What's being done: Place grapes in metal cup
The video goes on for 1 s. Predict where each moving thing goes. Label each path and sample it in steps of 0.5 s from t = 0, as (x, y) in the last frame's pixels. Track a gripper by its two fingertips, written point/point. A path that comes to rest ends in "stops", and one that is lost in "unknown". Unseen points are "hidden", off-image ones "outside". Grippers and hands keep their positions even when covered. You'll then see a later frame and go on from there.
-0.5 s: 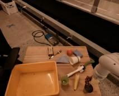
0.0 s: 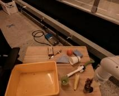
robot's right gripper: (92, 82)/(92, 81) (90, 87)/(91, 79) (91, 91)/(92, 77)

